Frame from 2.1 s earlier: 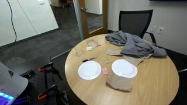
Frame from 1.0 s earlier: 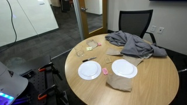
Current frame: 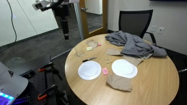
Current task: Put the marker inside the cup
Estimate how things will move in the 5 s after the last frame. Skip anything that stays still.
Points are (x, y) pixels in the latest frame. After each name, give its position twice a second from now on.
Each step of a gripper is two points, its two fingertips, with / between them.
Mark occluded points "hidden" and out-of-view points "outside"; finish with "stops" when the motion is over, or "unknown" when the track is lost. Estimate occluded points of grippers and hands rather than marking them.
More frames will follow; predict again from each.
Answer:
black and gray marker: (89, 60) (89, 60) (89, 60) (89, 60) (89, 60) (89, 60) (89, 60) (89, 58) (88, 55) (88, 53) (86, 45)
gripper: (68, 39)/(66, 33) (71, 45)/(69, 39) (77, 48)/(75, 43) (83, 52)/(81, 47) (88, 56)/(85, 51) (90, 58)/(86, 53) (92, 58)/(89, 54) (93, 59)/(91, 56) (93, 58)/(92, 57) (92, 54)/(92, 53) (90, 45)/(89, 44)

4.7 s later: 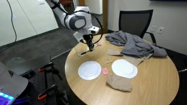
black and gray marker: (88, 52) (85, 42) (84, 40) (82, 40) (80, 41) (81, 40) (81, 38) (81, 34) (80, 30) (78, 27) (78, 26)
gripper: (92, 51)/(91, 50) (89, 41)/(88, 41) (88, 40)/(87, 39) (87, 40)/(86, 39) (84, 39)/(83, 38) (84, 37)/(83, 37) (85, 34)/(84, 34) (84, 29)/(83, 29) (81, 26)/(80, 26) (80, 25)/(79, 25) (79, 22)/(77, 21)

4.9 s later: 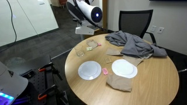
black and gray marker: (78, 26) (76, 28) (74, 32) (75, 35) (75, 37) (78, 40) (79, 44) (79, 49) stops
gripper: (79, 22)/(78, 22) (76, 22)/(75, 22) (74, 27)/(73, 27) (74, 32)/(72, 33) (75, 34)/(74, 34) (78, 37)/(76, 37) (78, 40)/(77, 40) (80, 42)/(75, 43) (82, 38)/(73, 40) (84, 29)/(74, 30) (87, 18)/(77, 19)

